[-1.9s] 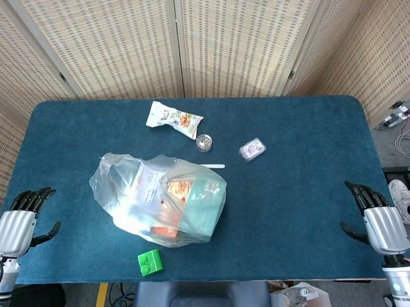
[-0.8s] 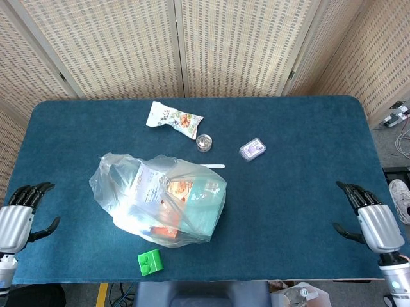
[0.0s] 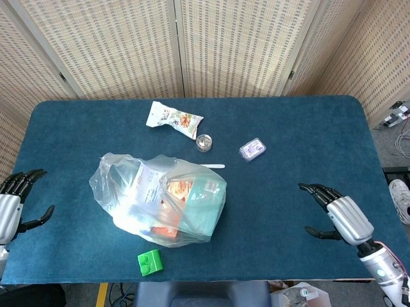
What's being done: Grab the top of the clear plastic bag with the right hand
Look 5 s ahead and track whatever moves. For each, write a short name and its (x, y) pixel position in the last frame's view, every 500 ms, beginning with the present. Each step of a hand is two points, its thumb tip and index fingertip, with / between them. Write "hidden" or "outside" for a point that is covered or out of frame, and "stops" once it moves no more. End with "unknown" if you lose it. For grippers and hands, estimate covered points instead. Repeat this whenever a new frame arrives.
clear plastic bag of groceries: (161, 199) (161, 199) (161, 199) (163, 200) (166, 201) stops
left robot hand: (54, 205)/(47, 171) (51, 171)/(38, 133) (83, 166)/(77, 124) (110, 168)/(110, 137) (125, 171)/(123, 159) (123, 166)/(112, 168) (120, 162)/(109, 164) (120, 161)/(109, 163) (122, 161)/(111, 162) (121, 160)/(111, 162) (117, 159)/(106, 160)
right robot hand: (306, 227)/(299, 184) (313, 232)/(307, 188) (310, 231)/(305, 188) (310, 231)/(305, 188) (306, 232)/(300, 189) (293, 233)/(284, 191) (272, 240)/(257, 194) (244, 245)/(220, 193) (216, 243)/(193, 191) (196, 244)/(175, 194) (178, 244)/(150, 195)

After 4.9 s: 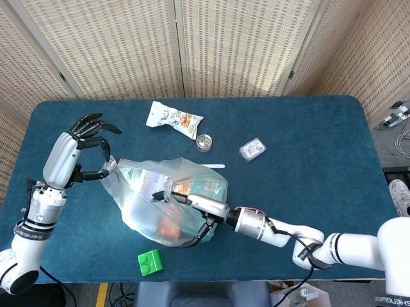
left robot hand: (118, 159)/(107, 161) (113, 159)/(102, 160) (108, 155)/(97, 158) (110, 153)/(99, 155) (115, 153)/(104, 154) (126, 156)/(117, 156) (139, 161)/(133, 159) (152, 167)/(152, 157) (158, 170)/(164, 137) (161, 174)/(166, 127) (150, 173)/(155, 122)
right robot hand: (181, 247)/(152, 196) (165, 233)/(139, 193) (170, 218)/(145, 186) (175, 229)/(144, 187) (177, 234)/(143, 186) (173, 233)/(140, 184) (166, 233)/(135, 183) (160, 234)/(132, 184) (154, 234)/(124, 190) (151, 232)/(123, 200) (153, 227)/(139, 208)

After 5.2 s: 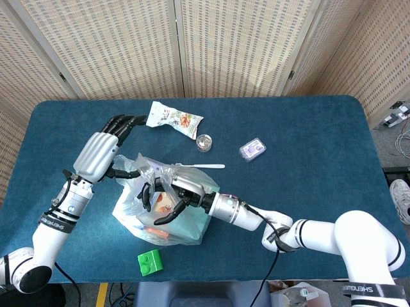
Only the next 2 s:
clear plastic bag of groceries: (165, 201) (165, 201) (165, 201) (165, 199) (174, 194)
left robot hand: (142, 171)/(148, 120) (119, 155)/(111, 110) (86, 164)/(75, 114) (70, 178)/(60, 132) (58, 186)/(45, 144)
right robot hand: (154, 223)/(149, 210) (156, 216)/(154, 206) (163, 196)/(160, 193) (160, 174)/(164, 179) (154, 159)/(167, 169)

